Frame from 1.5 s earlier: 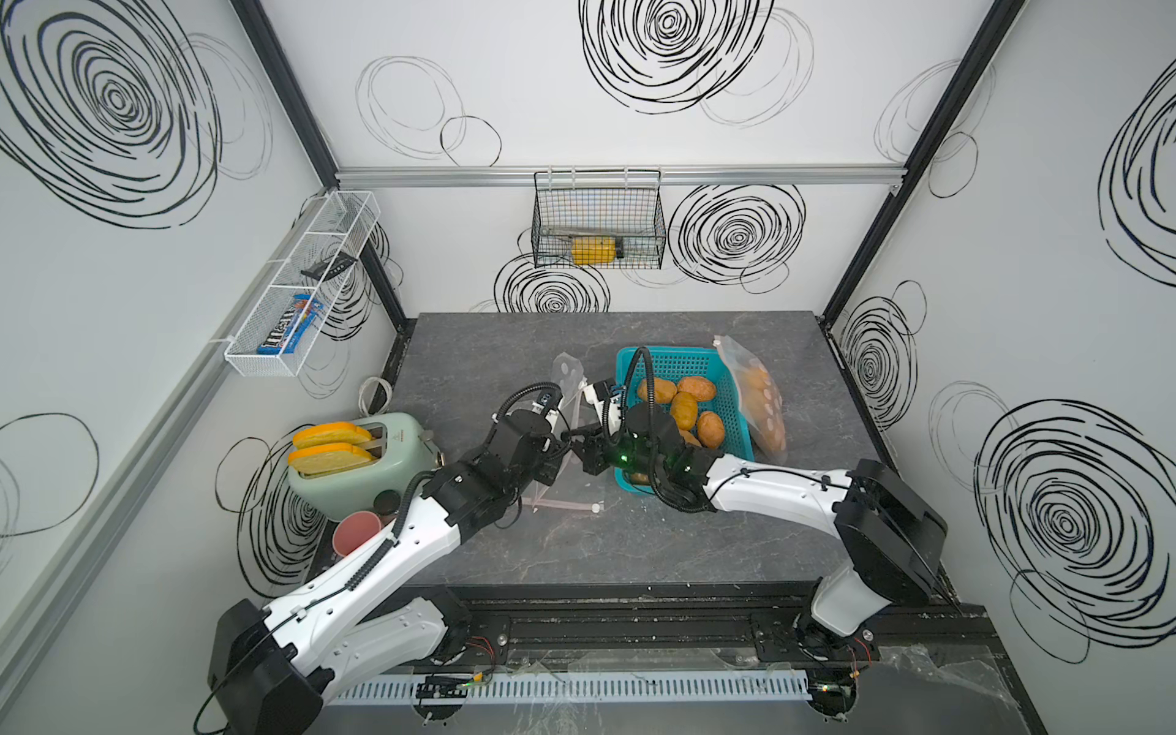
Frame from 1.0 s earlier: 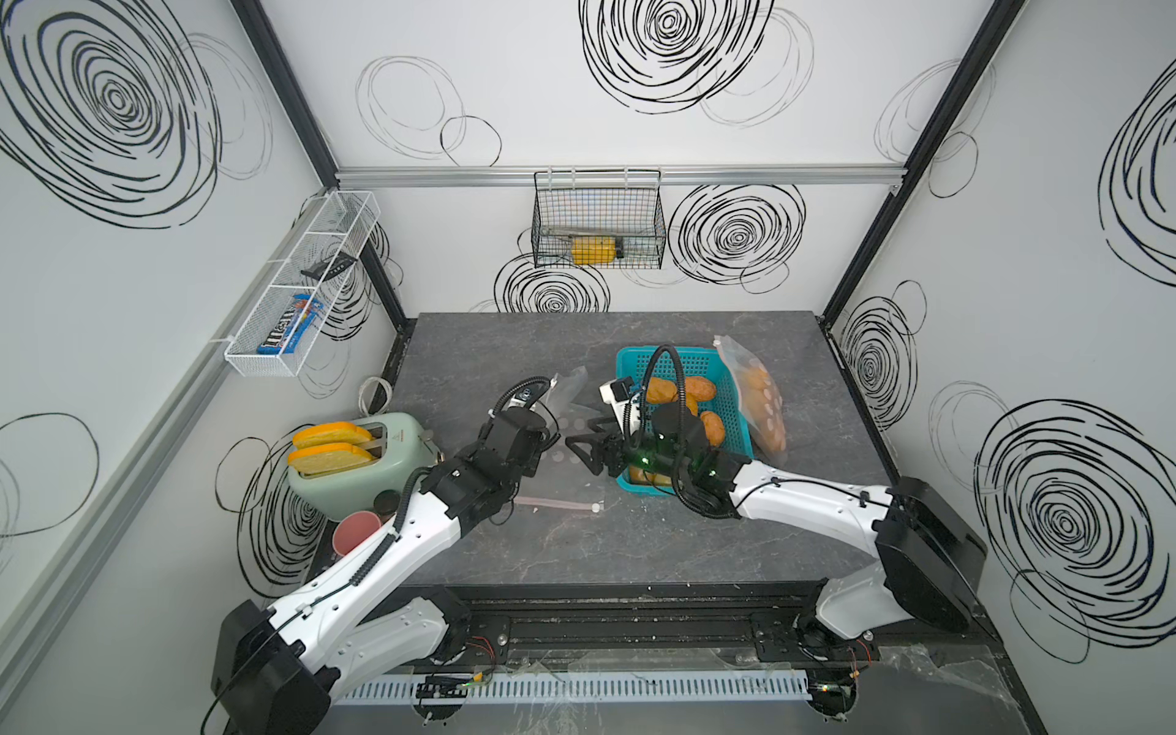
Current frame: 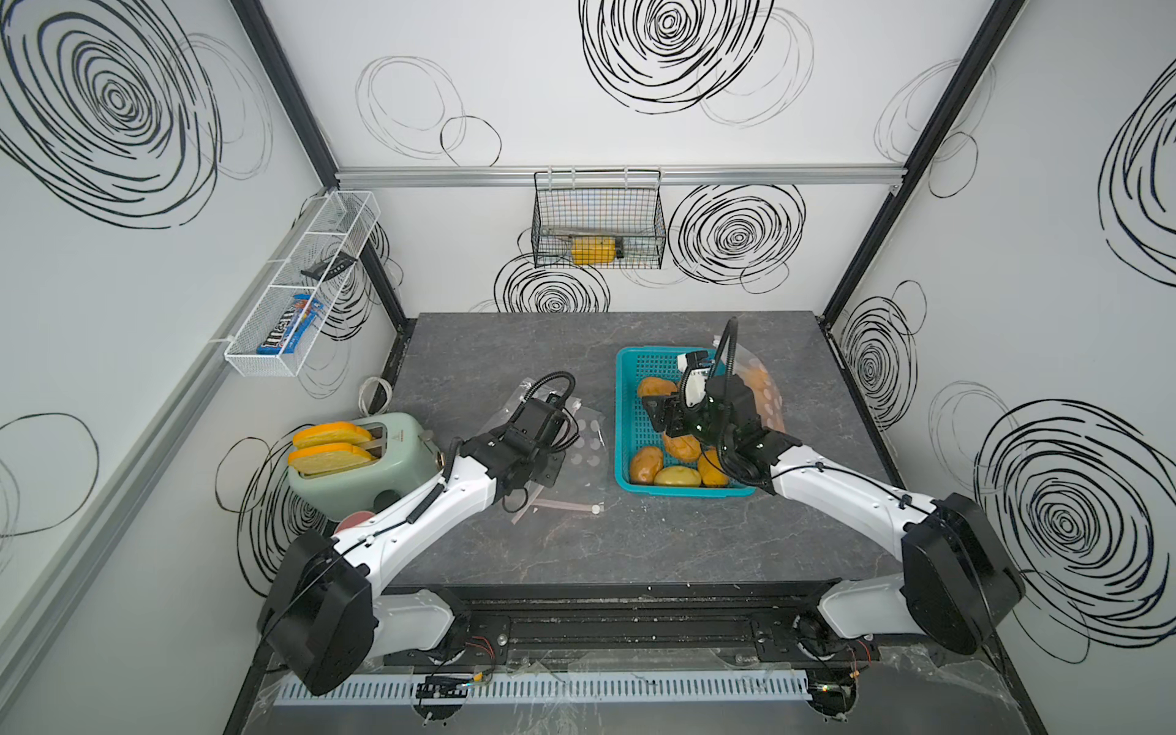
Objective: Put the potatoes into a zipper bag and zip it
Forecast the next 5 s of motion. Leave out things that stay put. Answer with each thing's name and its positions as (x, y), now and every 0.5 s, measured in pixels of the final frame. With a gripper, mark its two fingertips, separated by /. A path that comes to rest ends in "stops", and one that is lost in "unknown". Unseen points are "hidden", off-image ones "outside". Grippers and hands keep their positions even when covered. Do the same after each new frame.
small tan potato: (682, 445) (682, 445) (682, 445) (671, 432) (648, 418) (618, 417) (597, 415) (610, 410) (606, 410) (598, 415) (595, 410)
left gripper: (553, 470)/(557, 472) (554, 472)/(558, 474) (555, 473)/(558, 475) (555, 474)/(559, 476) (560, 467)/(563, 470) (574, 451)/(575, 454) (586, 436)/(586, 440) (592, 430)/(592, 433) stops
right gripper: (650, 395)/(641, 402) (667, 413)/(654, 425) (683, 432)/(667, 448) (677, 425)/(664, 445) (653, 412)/(644, 431) (624, 413)/(613, 429) (604, 412)/(591, 427) (616, 407)/(603, 420) (614, 409)/(599, 421) (606, 413)/(591, 424) (605, 409)/(589, 421)

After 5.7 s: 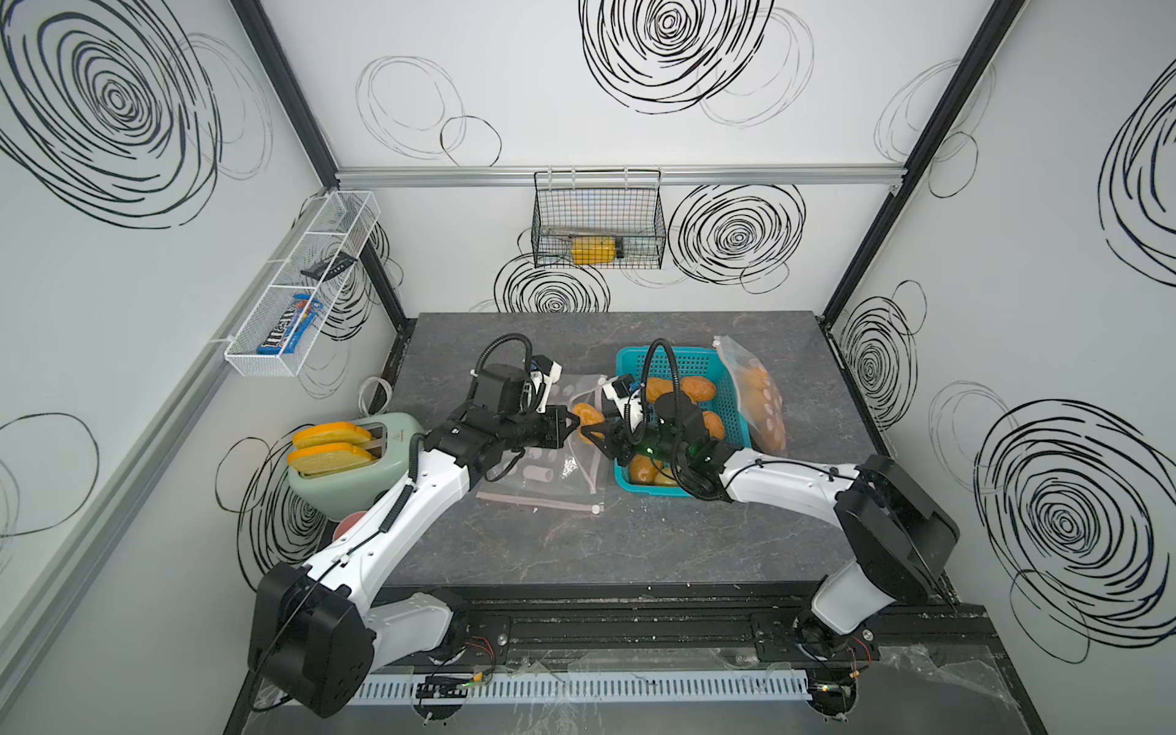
clear dotted zipper bag: (551, 447) (552, 449) (554, 451) (555, 452) (554, 450) (552, 446) (545, 439) (510, 429) (525, 449) (542, 467) (542, 467)
small tan potato: (586, 421) (585, 420) (584, 431) (569, 459) (546, 471) (542, 469) (548, 469) (499, 458) hidden hidden hidden
left gripper: (579, 421)/(579, 424) (577, 428)/(577, 431) (576, 432)/(576, 435) (575, 433)/(575, 436) (570, 432)/(570, 435) (560, 430)/(560, 434) (541, 431)/(541, 435) (519, 424)/(519, 428) (534, 444)/(534, 447) (550, 460)/(550, 464) (552, 461)/(552, 465)
right gripper: (597, 419)/(581, 430) (596, 418)/(578, 429) (598, 416)/(578, 428) (605, 413)/(586, 425) (601, 416)/(586, 426) (588, 430)/(577, 439) (583, 432)/(573, 444) (607, 416)/(595, 424) (647, 407)/(637, 421) (677, 404)/(667, 423) (683, 402)/(670, 421)

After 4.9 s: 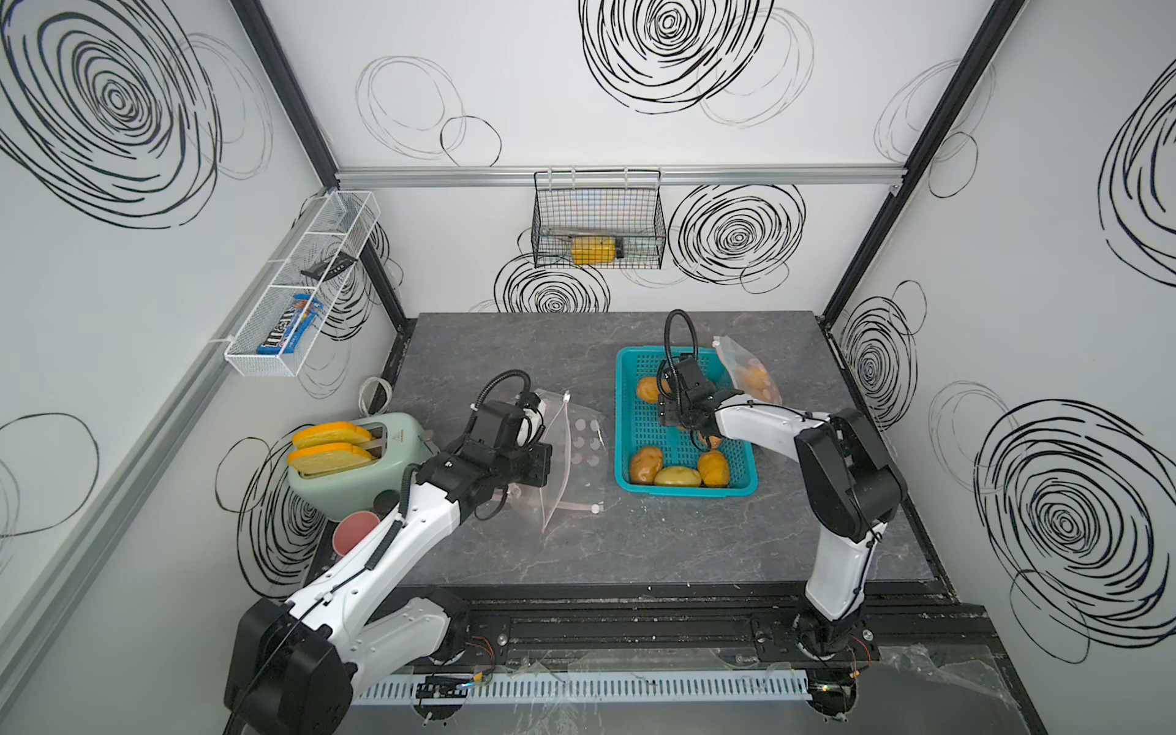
clear dotted zipper bag: (542, 467) (543, 468) (546, 467) (557, 459) (563, 452) stops
yellow potato: hidden hidden (641, 404) (620, 415) (604, 422) (593, 423) (587, 425) (588, 428) (590, 430) (582, 449) (575, 461)
left gripper: (551, 461)/(551, 465) (553, 462)/(553, 466) (559, 461)/(559, 464) (578, 448)/(578, 452) (587, 438)/(587, 441) (578, 429)/(578, 433) stops
right gripper: (687, 402)/(674, 423) (668, 400)/(653, 414) (648, 401)/(632, 410) (629, 411)/(614, 420) (613, 417)/(598, 427) (602, 418)/(585, 429) (596, 420)/(578, 430) (597, 421)/(579, 431) (599, 423)/(581, 432) (608, 424)/(587, 428) (637, 410)/(619, 408)

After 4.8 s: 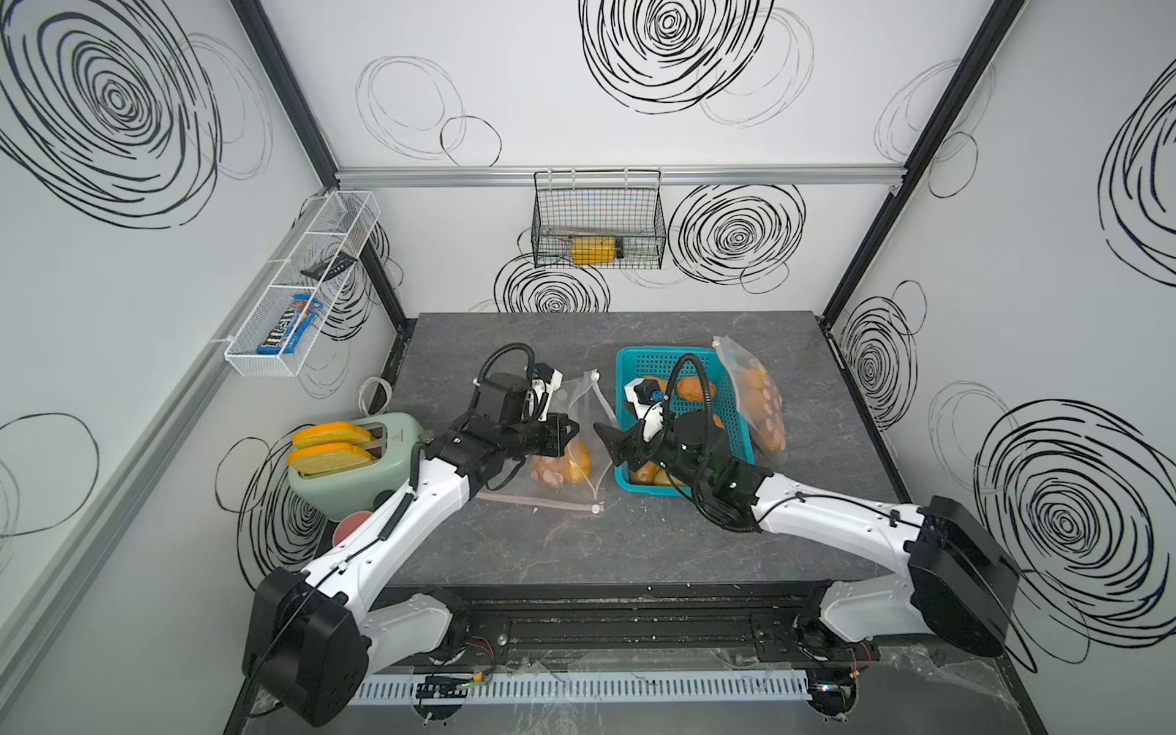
large orange potato: (656, 390) (656, 390) (656, 390) (653, 388) (649, 388) (647, 388) (655, 383) (644, 387) (627, 402) (610, 423) (597, 432)
right gripper: (614, 426)/(594, 424) (673, 386)/(656, 384) (652, 379)/(639, 395) (654, 379)/(644, 400) (653, 380)/(643, 401) (653, 382)/(643, 400) (663, 381)/(650, 396) (655, 389)/(640, 403) (641, 406)/(625, 419) (625, 423)/(610, 437) (614, 430)/(599, 445)

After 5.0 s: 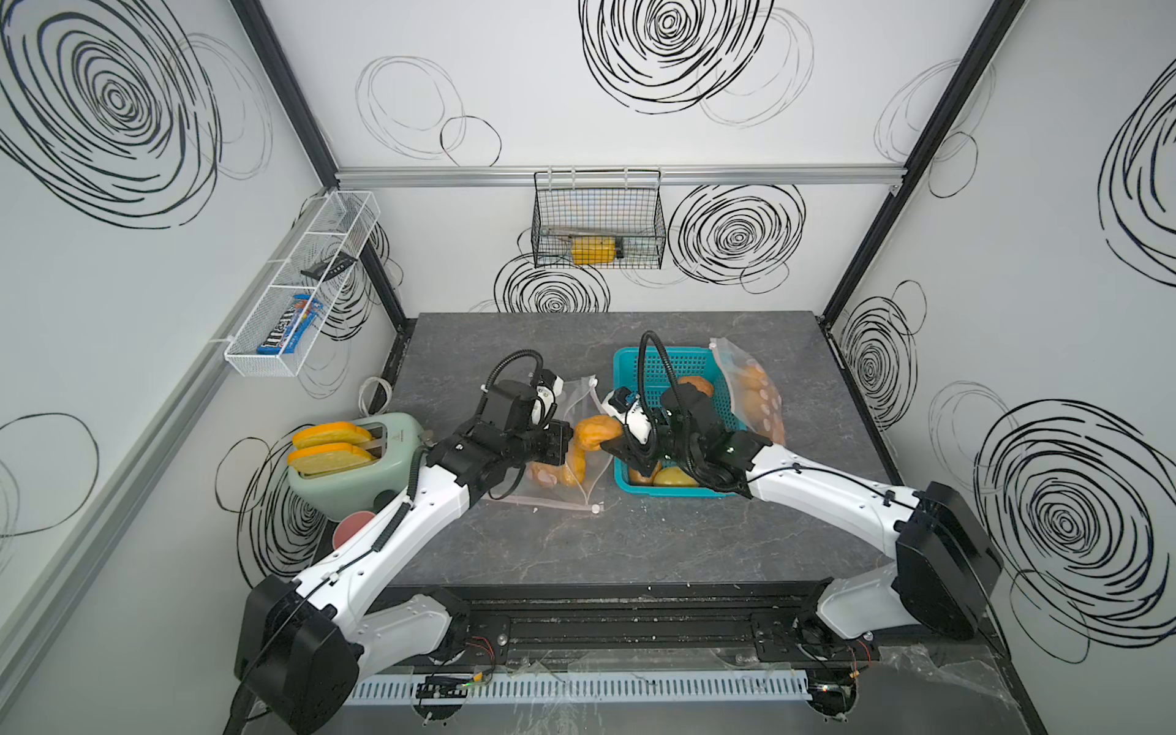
clear dotted zipper bag: (560, 450) (560, 450) (560, 451) (560, 452) (560, 452) (560, 452) (558, 438) (565, 431) (577, 424) stops
yellow potato: (571, 465) (570, 465) (569, 467) (568, 469) (564, 472) (562, 474) (560, 463) (568, 451) (588, 430) stops
large orange potato: (597, 432) (593, 427) (590, 434) (588, 445) (588, 454) (588, 458) (577, 450) (577, 448) (588, 443) stops
right gripper: (614, 430)/(599, 445) (606, 427)/(593, 442) (602, 429)/(588, 442) (599, 432)/(582, 443) (605, 432)/(586, 443) (619, 434)/(605, 439) (606, 434)/(594, 440) (602, 423)/(594, 430) (610, 402)/(605, 408) (606, 406)/(599, 413) (628, 412)/(619, 428)

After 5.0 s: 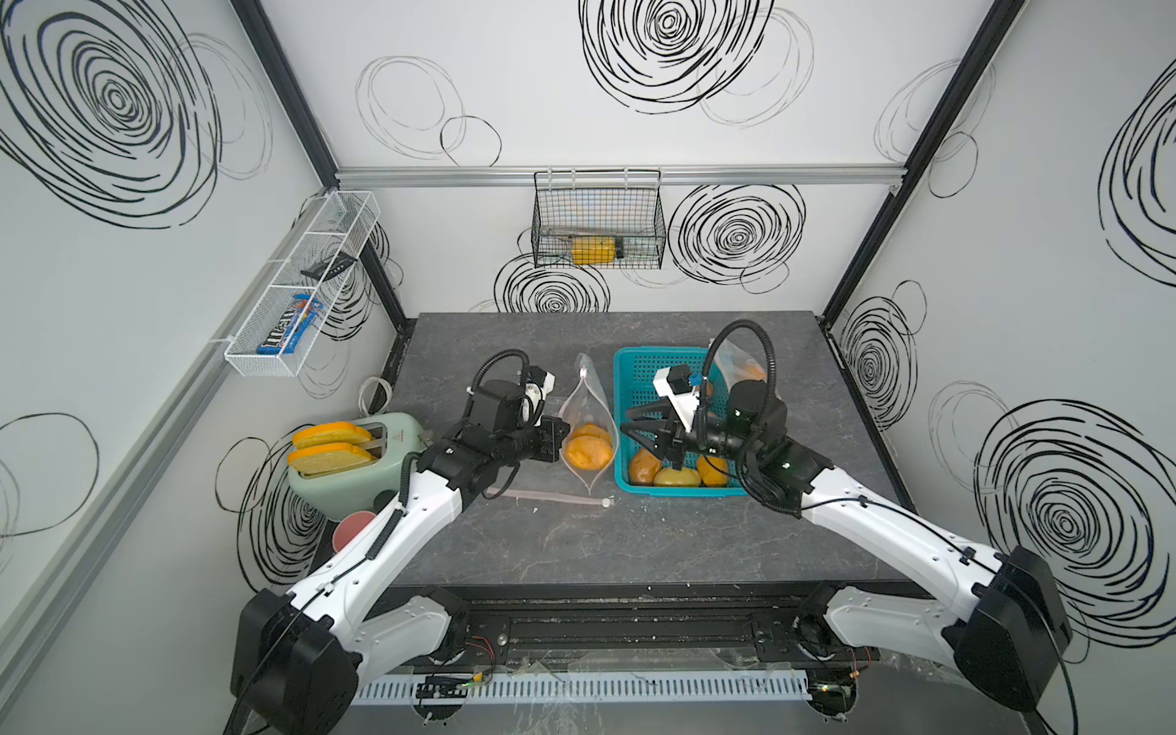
clear dotted zipper bag: (582, 428) (577, 434) (560, 439) (557, 445) (557, 447) (554, 434) (555, 430) (559, 449) stops
yellow potato: (588, 437) (581, 448) (564, 458) (553, 467) (549, 469) (548, 470) hidden (549, 459) hidden hidden hidden
right gripper: (628, 412)/(619, 428) (586, 458)/(579, 467) (579, 454)/(573, 463) (581, 450)/(573, 458) (584, 463)/(577, 472) (573, 470)/(568, 481) (576, 439)/(571, 449) (595, 418)/(587, 425) (641, 404)/(630, 413) (674, 399)/(665, 418) (693, 419)/(677, 438)

